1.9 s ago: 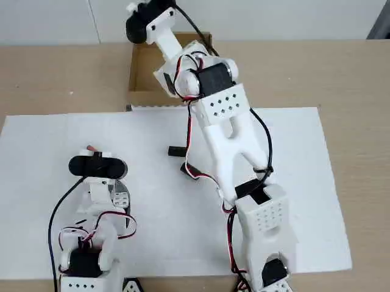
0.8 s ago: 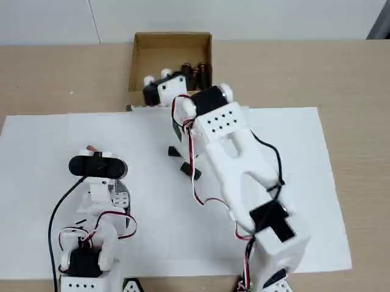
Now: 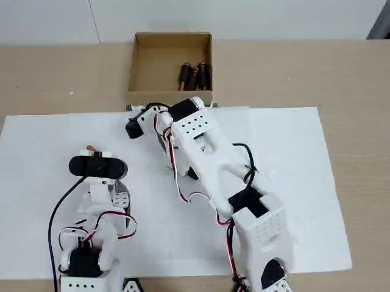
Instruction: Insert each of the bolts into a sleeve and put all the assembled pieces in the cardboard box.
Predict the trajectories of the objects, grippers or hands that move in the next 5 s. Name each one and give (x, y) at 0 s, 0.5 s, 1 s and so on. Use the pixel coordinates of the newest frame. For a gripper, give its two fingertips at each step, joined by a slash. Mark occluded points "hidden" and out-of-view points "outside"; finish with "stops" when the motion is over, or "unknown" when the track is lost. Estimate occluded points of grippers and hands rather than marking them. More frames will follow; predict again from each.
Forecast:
black sleeve: (191, 171) (192, 171) (200, 165) (224, 142) hidden hidden hidden hidden hidden hidden hidden
left gripper: (110, 177)/(116, 178) (110, 177)/(116, 178) (110, 177)/(116, 178) (110, 175)/(116, 175) (107, 166)/(113, 166) (97, 160)/(104, 160) (87, 155)/(94, 154) (86, 164)/(99, 161) (87, 166)/(101, 162) (88, 169)/(104, 163) (89, 170)/(105, 163)
right gripper: (188, 175)/(204, 161) (190, 175)/(200, 164) (197, 169)/(204, 161) (226, 147)/(235, 143) (253, 159)/(263, 157) (263, 168)/(273, 167) (273, 178)/(283, 178) (273, 178)/(283, 178) (272, 177)/(282, 177) stops

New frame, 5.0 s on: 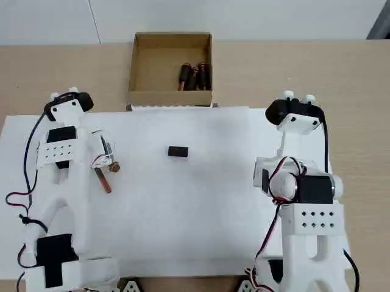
black sleeve: hidden hidden hidden hidden (278, 167) (279, 171) (238, 171) (197, 180) (184, 187) stops
copper bolt: (101, 175) (101, 175) (102, 175) (100, 171) (116, 131) (119, 143) (124, 152) (144, 160) (162, 168) (165, 170) (167, 172)
left gripper: (89, 170)/(105, 163) (87, 175)/(103, 170) (94, 172)/(104, 169) (94, 164)/(102, 162) (109, 120)/(120, 120) (111, 128)/(122, 127) (111, 138)/(123, 134) (130, 148)/(143, 144) (150, 155)/(163, 152) (152, 158)/(165, 155) (154, 162)/(167, 158)
right gripper: (270, 176)/(280, 176) (270, 176)/(280, 176) (270, 176)/(280, 176) (270, 176)/(280, 176) (271, 169)/(283, 168) (269, 166)/(285, 167) (229, 166)/(244, 165) (191, 178)/(203, 173) (178, 187)/(189, 181) stops

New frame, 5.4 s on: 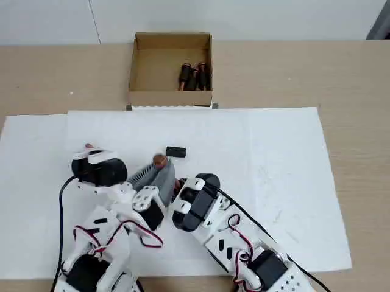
black sleeve: (182, 187) hidden hidden (181, 192) (208, 181) (204, 137) (185, 83) hidden hidden (152, 88) (152, 88)
copper bolt: (168, 174) (173, 192) (179, 194) (183, 192) (210, 181) (205, 138) (185, 84) hidden hidden (146, 82) (146, 82)
left gripper: (155, 164)/(169, 161) (162, 180)/(176, 178) (169, 178)/(184, 181) (144, 159)/(156, 160) (112, 170)/(118, 170) (112, 176)/(118, 177) stops
right gripper: (175, 188)/(186, 180) (175, 188)/(185, 181) (174, 188)/(185, 180) (174, 191)/(186, 184) (200, 176)/(214, 173) (194, 136)/(209, 132) (179, 85)/(191, 81) (175, 66)/(186, 61) (165, 67)/(181, 55) (165, 70)/(181, 59) (171, 85)/(186, 75)

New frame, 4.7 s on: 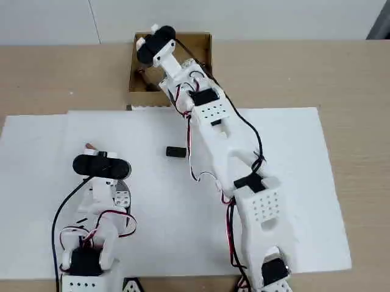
left gripper: (114, 178)/(120, 179) (114, 178)/(120, 179) (114, 178)/(120, 179) (110, 178)/(116, 178) (110, 178)/(116, 178) (110, 178)/(116, 178) (110, 178)/(116, 178) (110, 178)/(116, 178) (99, 166)/(106, 166) (91, 159)/(100, 158) (87, 157)/(99, 155)
right gripper: (166, 72)/(182, 63) (174, 93)/(189, 84) (182, 139)/(193, 125) (181, 158)/(187, 141) (181, 162)/(185, 146) (180, 158)/(183, 147) (179, 133)/(185, 124) (209, 133)/(218, 128) (250, 157)/(260, 155) (277, 174)/(288, 175) (292, 184)/(303, 186)

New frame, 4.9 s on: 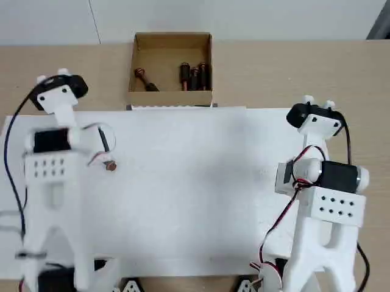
copper bolt: (100, 157) (100, 157) (100, 157) (100, 157) (100, 157) (106, 154) (113, 151) (109, 151) (109, 156) stops
left gripper: (87, 156)/(99, 154) (87, 161)/(98, 162) (88, 162)/(99, 164) (83, 159)/(92, 159) (85, 158)/(94, 162) (93, 156)/(100, 161) (102, 153)/(108, 158) (97, 150)/(99, 158) (93, 147)/(101, 156) (92, 150)/(114, 151) (92, 153)/(125, 150)
right gripper: (291, 183)/(302, 185) (296, 188)/(306, 190) (296, 192)/(306, 194) (296, 193)/(306, 195) (296, 192)/(306, 194) (296, 192)/(306, 194) (296, 192)/(306, 194) (296, 192)/(306, 194) (296, 192)/(306, 194) (294, 194)/(305, 197) (293, 196)/(303, 199)

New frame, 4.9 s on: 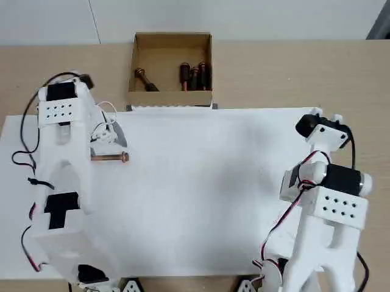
black sleeve: hidden hidden hidden hidden hidden hidden hidden (305, 173) (292, 168) (254, 161) (214, 163)
copper bolt: (110, 158) (110, 158) (110, 158) (110, 158) (108, 152) (114, 145) hidden (152, 119) (156, 135) (155, 154) (147, 167)
left gripper: (92, 154)/(126, 146) (92, 149)/(119, 166) (95, 145)/(113, 162) (101, 145)/(116, 167) (101, 147)/(109, 159) (108, 144)/(111, 150) (122, 127)/(127, 133) (146, 110)/(155, 114) (155, 121)/(166, 124) (150, 141)/(163, 142) (140, 154)/(153, 154)
right gripper: (293, 196)/(303, 199) (293, 196)/(303, 199) (293, 196)/(303, 199) (293, 196)/(303, 199) (293, 196)/(303, 199) (294, 192)/(305, 195) (294, 181)/(305, 183) (296, 177)/(310, 179) (283, 170)/(298, 171) (245, 164)/(260, 161) (207, 167)/(221, 162)

